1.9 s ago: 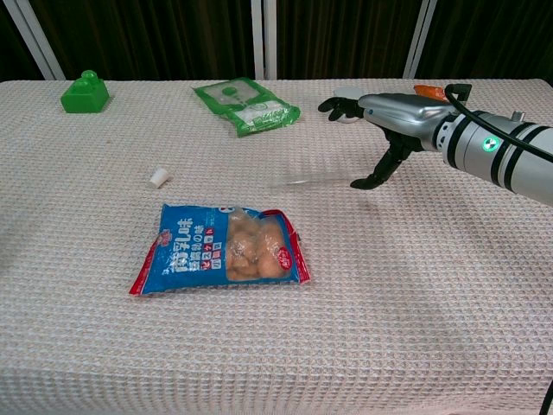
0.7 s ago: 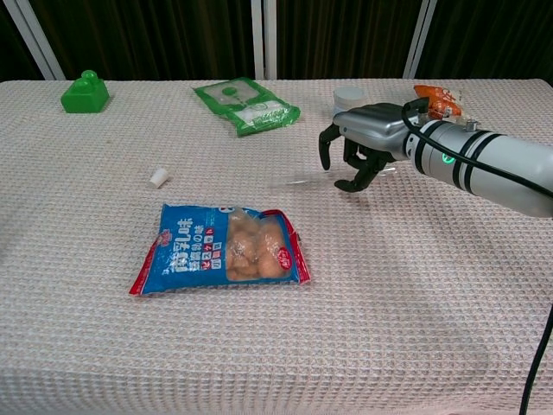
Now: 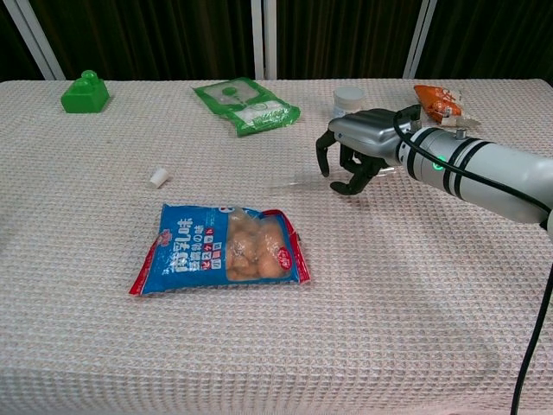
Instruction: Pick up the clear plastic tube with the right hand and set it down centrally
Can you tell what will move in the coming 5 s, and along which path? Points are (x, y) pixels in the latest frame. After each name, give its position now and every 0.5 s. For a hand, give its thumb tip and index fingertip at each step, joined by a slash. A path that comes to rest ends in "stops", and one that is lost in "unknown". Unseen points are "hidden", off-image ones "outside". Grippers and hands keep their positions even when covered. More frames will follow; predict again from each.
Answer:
clear plastic tube: (330, 176) (327, 156) (404, 55) (423, 58) (424, 64) (421, 69) (421, 68) (423, 67) (424, 68) (423, 73) (423, 77)
small white stopper: (159, 178) (159, 178) (159, 178) (159, 178) (159, 178) (149, 183) (144, 187) stops
left robot hand: outside outside (0, 108)/(22, 117) (113, 124)/(136, 143) (148, 143)/(166, 163) (137, 149)/(150, 173) (133, 153)/(147, 178) (132, 141)/(149, 166) (144, 167)/(160, 150) (146, 187)/(164, 161) (144, 193)/(157, 173)
right robot hand: (331, 185)/(326, 176) (328, 162)/(324, 151) (407, 64)/(406, 43) (425, 67)/(422, 47) (427, 74)/(423, 54) (423, 78)/(418, 59) (424, 77)/(418, 58) (426, 76)/(421, 57) (427, 77)/(422, 58) (425, 81)/(421, 63) (425, 86)/(421, 67)

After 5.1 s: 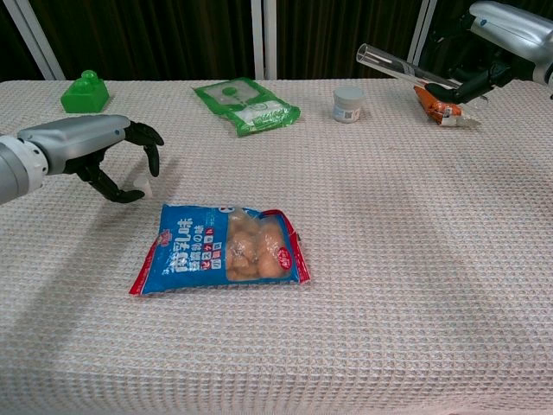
clear plastic tube: (423, 78) (421, 80) (422, 82) (406, 91) (356, 102) (305, 105) (286, 102) (280, 97) (272, 95) (268, 96) (295, 100)
small white stopper: (143, 188) (143, 188) (143, 187) (145, 126) (160, 48) (197, 33) (210, 32) (212, 33) (214, 36) (219, 33) (227, 69)
left robot hand: (143, 194)/(156, 176) (138, 192)/(149, 178) (137, 188)/(146, 178) (137, 129)/(145, 115) (150, 52)/(156, 32) (186, 37)/(192, 15) (199, 36)/(206, 13) (201, 37)/(208, 14) (204, 40)/(210, 17) (203, 44)/(206, 19) (179, 45)/(191, 5)
right robot hand: (425, 86)/(421, 68) (423, 89)/(419, 71) (423, 90)/(419, 73) (408, 99)/(404, 88) (360, 112)/(356, 102) (310, 115)/(307, 106) (291, 113)/(288, 104) (286, 108)/(283, 100) (278, 106)/(276, 97) (272, 105)/(270, 95) (297, 107)/(293, 98)

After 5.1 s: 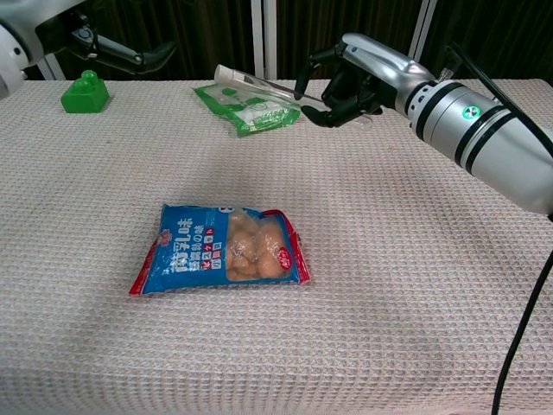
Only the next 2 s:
clear plastic tube: (300, 100) (323, 130) (315, 160) stops
small white stopper: (228, 76) (255, 122) (252, 163) (256, 154) (256, 154)
left robot hand: (174, 45)/(188, 2) (115, 76)/(130, 31) (104, 80)/(118, 36) (66, 69)/(76, 21) outside
right robot hand: (302, 108)/(297, 99) (321, 137)/(318, 128) (310, 169)/(313, 153) (337, 148)/(326, 97) outside

